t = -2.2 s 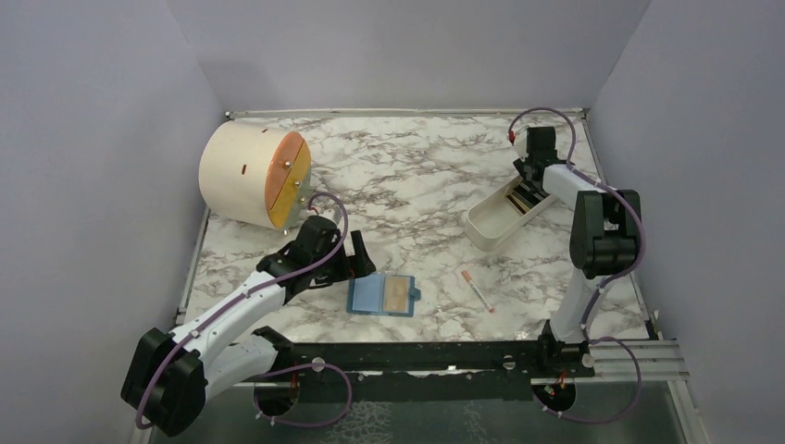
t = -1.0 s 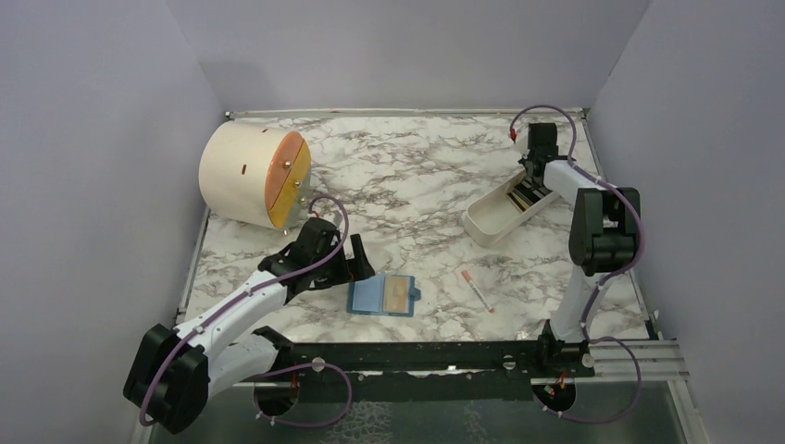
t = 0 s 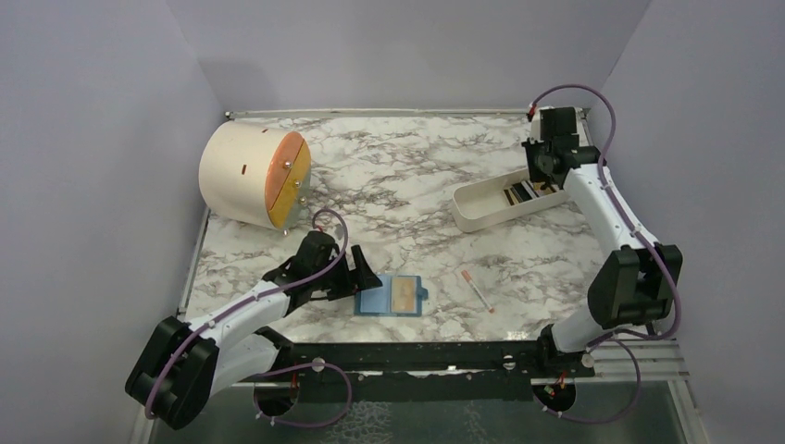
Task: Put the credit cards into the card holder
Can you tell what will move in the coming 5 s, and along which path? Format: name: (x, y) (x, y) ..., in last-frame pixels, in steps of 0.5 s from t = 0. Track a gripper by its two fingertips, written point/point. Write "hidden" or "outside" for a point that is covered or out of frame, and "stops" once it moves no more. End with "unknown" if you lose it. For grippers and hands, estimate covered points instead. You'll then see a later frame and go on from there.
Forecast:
gold credit card: (545, 185) (481, 193) (418, 246) (408, 255) (408, 259) (408, 261) (412, 259) (423, 247) (460, 198) (487, 188) (491, 192)
gold credit card: hidden hidden hidden hidden hidden hidden (404, 261) (403, 258) (422, 232) (472, 199) (476, 200)
robot's left gripper: (359, 290)/(381, 282) (365, 278)/(385, 271) (385, 252)/(396, 245) (391, 245)/(393, 244) (392, 246)/(393, 245) (396, 249)/(396, 249) (398, 252)/(398, 252) (395, 253)/(395, 253) (412, 225)/(412, 225) (468, 187)/(468, 187) (472, 189)/(472, 189)
robot's right gripper: (536, 174)/(538, 174) (486, 196)/(487, 196) (429, 247)/(429, 247) (418, 255)/(418, 255) (417, 260)/(417, 260) (417, 262)/(417, 262) (423, 259)/(423, 259) (430, 251)/(430, 251) (471, 195)/(472, 194) (496, 191)/(498, 191) (497, 196)/(498, 196)

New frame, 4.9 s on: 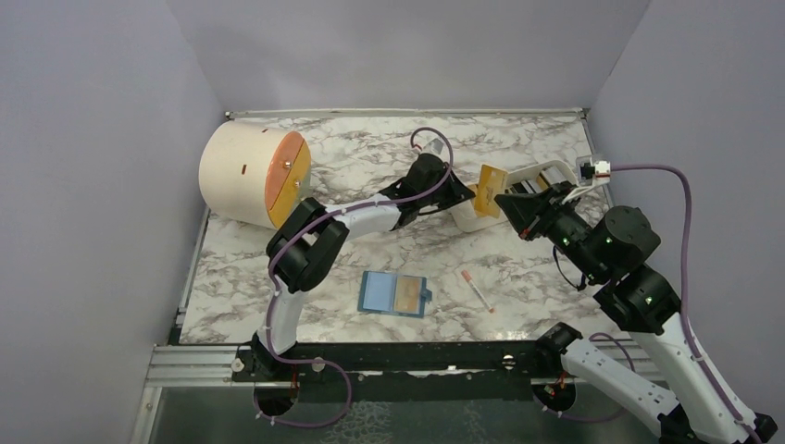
gold credit card: (491, 191) (489, 196) (469, 224) (437, 257) (418, 277) (407, 292) (406, 294) (403, 293) stops
robot's left gripper: (471, 193)/(471, 193) (464, 194)/(469, 192) (440, 193)/(455, 189) (370, 230)/(385, 226) (353, 273)/(369, 269) (359, 290)/(365, 288) (361, 295)/(364, 293) (362, 296)/(365, 294) stops
robot's right gripper: (497, 194)/(499, 194) (497, 197)/(499, 197) (480, 221)/(481, 221) (443, 258)/(444, 258) (424, 275)/(425, 275) (413, 289)/(414, 290) (411, 293)/(412, 293) (408, 291)/(408, 292) (405, 289)/(406, 289) (398, 286)/(404, 288) (396, 285)/(406, 285)

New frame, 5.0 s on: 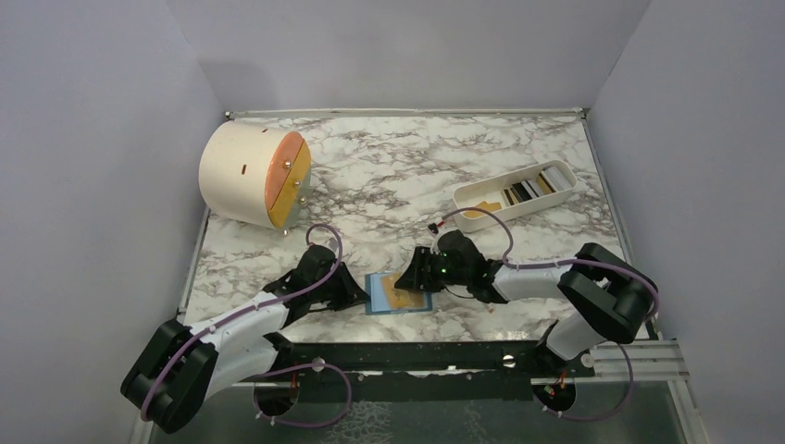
robot's left gripper: (367, 298)/(369, 297) (367, 299)/(369, 298) (371, 285)/(372, 285) (380, 289)/(380, 289) (379, 289)/(379, 289) (372, 291)/(374, 291) (364, 293)/(370, 290) (366, 291)/(369, 290) stops

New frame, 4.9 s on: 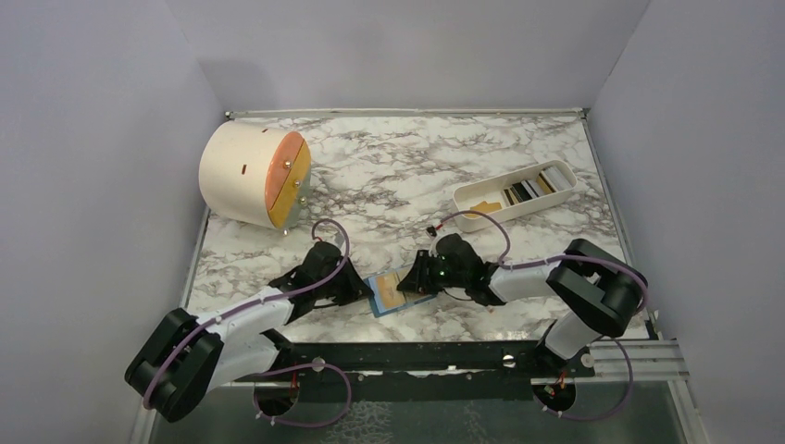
blue card holder: (402, 289) (402, 291) (401, 291) (398, 292) (394, 293) stops
robot's left gripper: (371, 293)/(373, 292) (366, 286)/(374, 283) (370, 283)/(382, 277) (370, 283)/(382, 276) (368, 286)/(381, 279) (370, 281)/(383, 274) (374, 278)/(386, 271) (379, 273)/(391, 266) (375, 280)/(389, 274) (366, 283)/(383, 277) (364, 284)/(382, 278)

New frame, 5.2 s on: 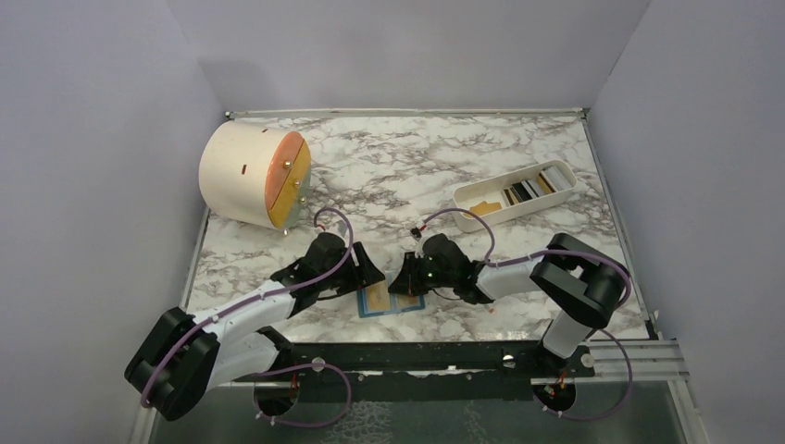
gold credit card: (378, 294) (384, 292) (392, 292) (405, 291) stops
robot's left gripper: (366, 283)/(383, 276) (376, 278)/(392, 271) (384, 279)/(400, 273) (393, 278)/(409, 272) (395, 276)/(414, 272) (378, 266)/(400, 264) (360, 276)/(384, 275) stops
robot's right gripper: (389, 289)/(391, 289) (387, 287)/(390, 287) (394, 275)/(402, 273) (430, 239)/(441, 237) (487, 168)/(504, 168) (534, 166)/(556, 164) (536, 177)/(557, 173) (541, 183)/(560, 177) (552, 184)/(563, 180) (554, 182)/(561, 180) (553, 177)/(555, 176)

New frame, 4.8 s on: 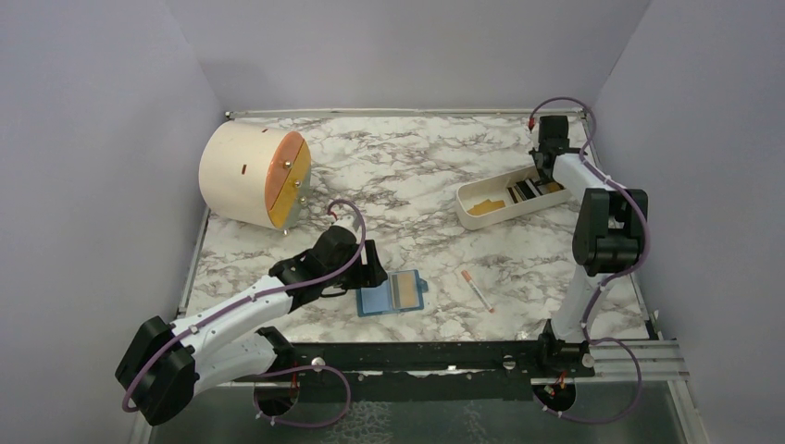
gold card with black stripe: (548, 183) (549, 182) (516, 182) (456, 219) (407, 265) (402, 284) (398, 288) stops
robot's left gripper: (362, 276)/(385, 275) (361, 281)/(384, 280) (357, 284)/(379, 284) (357, 288)/(373, 287) (360, 294)/(364, 294) (362, 293)/(365, 293) stops
robot's right gripper: (556, 178)/(560, 177) (548, 180)/(549, 179) (537, 168)/(539, 168) (458, 216)/(459, 216) (409, 265)/(410, 265) (405, 280)/(406, 280) (404, 285)/(404, 285) (399, 285)/(400, 285) (399, 285)/(400, 285) (399, 286)/(403, 287) (398, 284)/(407, 285)

